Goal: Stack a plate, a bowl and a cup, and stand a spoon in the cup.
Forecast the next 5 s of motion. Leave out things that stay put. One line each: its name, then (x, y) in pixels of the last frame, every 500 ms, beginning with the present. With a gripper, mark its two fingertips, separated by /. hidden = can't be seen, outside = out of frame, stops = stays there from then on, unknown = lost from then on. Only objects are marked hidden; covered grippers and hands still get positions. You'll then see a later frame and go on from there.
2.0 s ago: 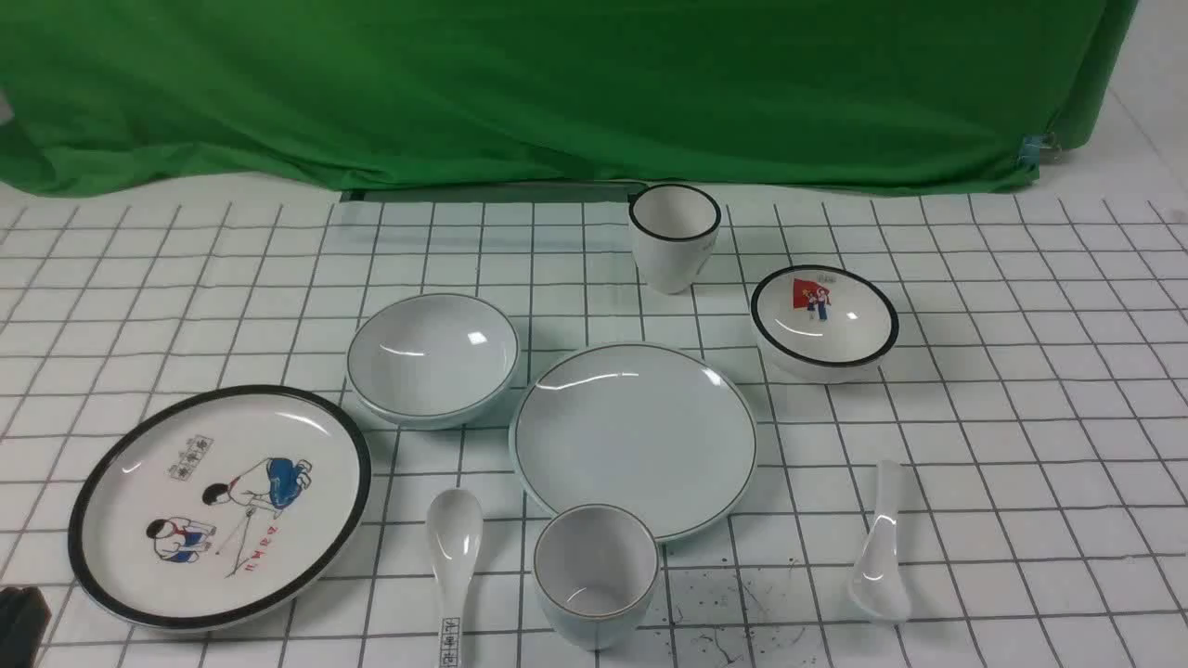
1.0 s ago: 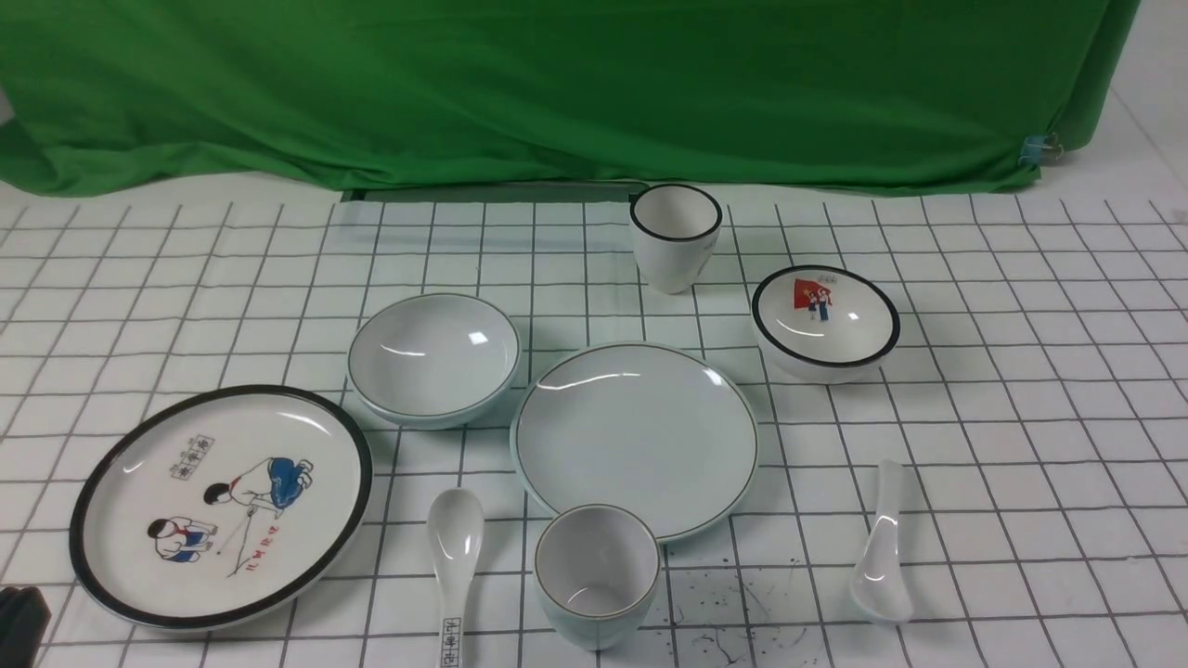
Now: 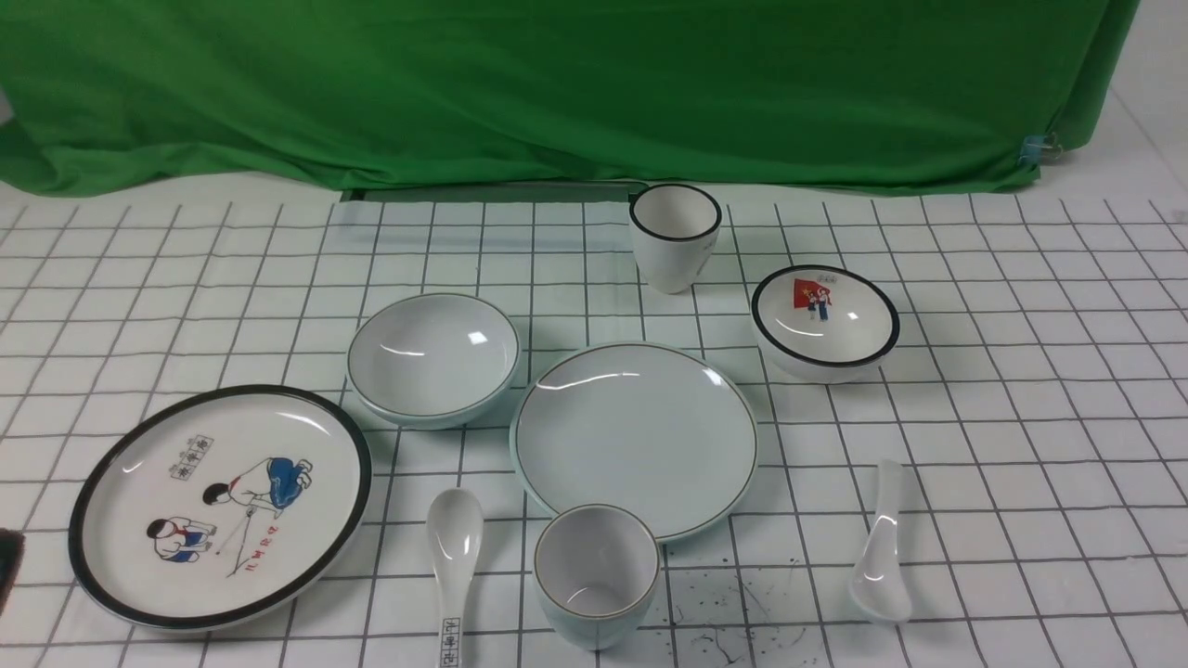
pale blue bowl: (433, 360) (433, 360) (433, 360) (433, 360) (445, 339) (458, 318) (599, 374) (661, 410) (651, 417) stops
pale blue cup: (596, 575) (596, 575) (596, 575) (596, 575) (596, 575) (596, 575) (596, 575) (596, 575) (596, 575) (596, 575) (603, 552)
robot's left gripper: (6, 539)/(6, 538) outside (72, 388)/(74, 389) (301, 331)/(339, 340) (348, 348)/(404, 354) (396, 323)/(399, 323) (599, 344)/(602, 345) (601, 388)/(605, 389) (506, 227)/(563, 254) (287, 202)/(295, 205) (225, 416)/(225, 416)
robot's right gripper: outside outside (1145, 416)/(1147, 415) (924, 448)/(925, 447) (917, 435)/(919, 434) (918, 410)/(919, 409) (1026, 356)/(1028, 355) (1039, 378)/(1041, 376) (1011, 363)/(1024, 349) (716, 480)/(743, 429) (623, 557)/(670, 484)

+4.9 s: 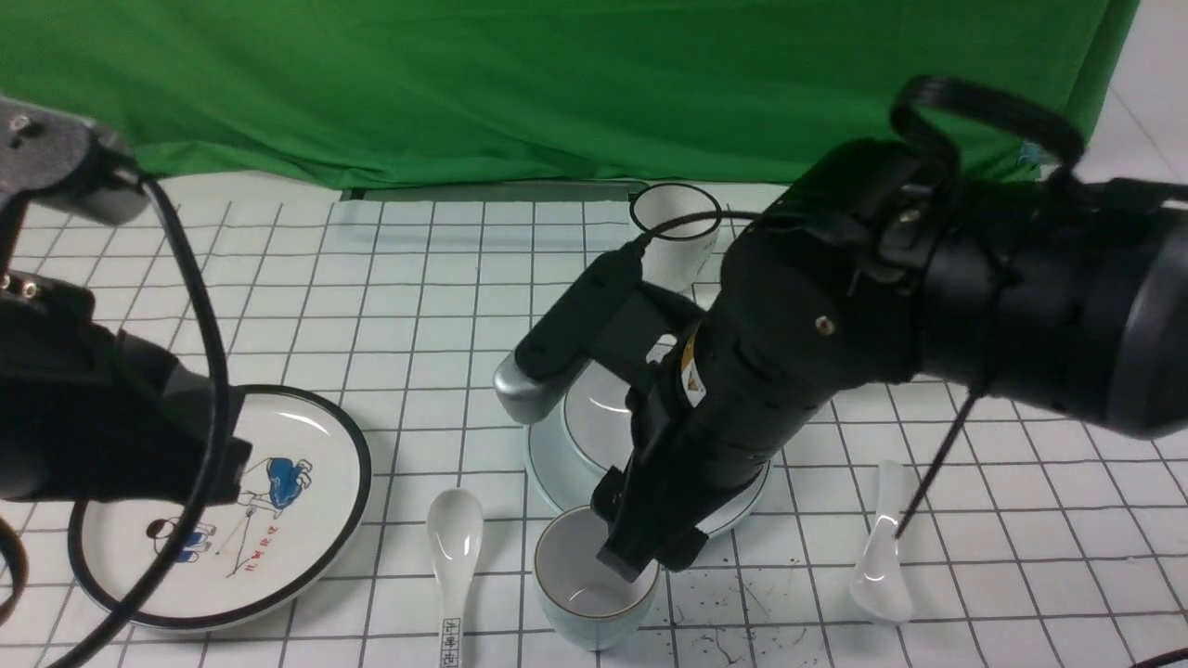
pale blue cup: (596, 575) (630, 459) (663, 342) (675, 380) (659, 395) stops
plain pale ceramic spoon: (882, 549) (882, 549) (882, 549) (882, 549) (882, 549) (882, 549) (882, 549) (907, 556) (882, 465) (699, 256) (621, 301)
robot's right gripper: (627, 539)/(676, 462) (621, 569)/(642, 538) (661, 339)/(670, 330) (699, 373)/(707, 366) (674, 376)/(683, 369) (710, 352)/(772, 304) (875, 471)/(954, 451) (844, 518)/(902, 508) (851, 408)/(872, 402) (616, 185)/(639, 176) (575, 253)/(594, 242)

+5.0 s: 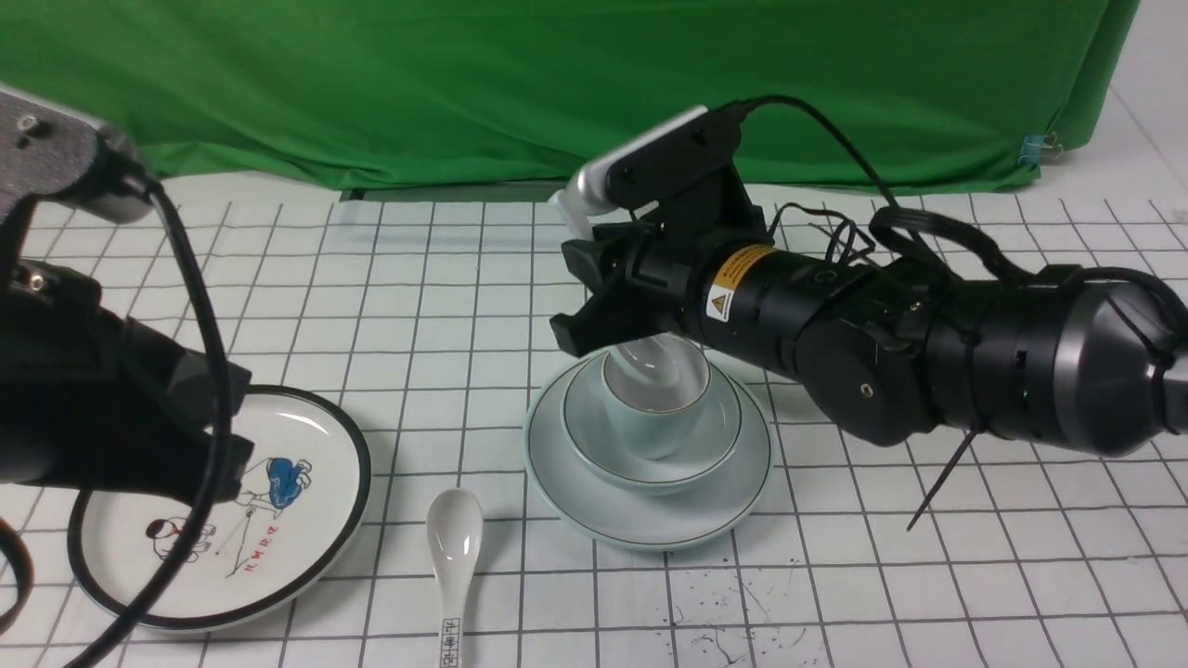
plain pale ceramic spoon: (616, 304) (628, 348) stops
robot's left gripper: (230, 385)/(230, 385) (233, 386)/(233, 386) (185, 379)/(185, 379) outside outside outside outside outside outside outside outside
robot's right gripper: (575, 257)/(594, 245) (589, 321)/(610, 306) (608, 236)/(631, 221) (886, 167)/(887, 166) (1124, 161)/(1129, 157) (1109, 191)/(1112, 188) outside outside outside outside outside

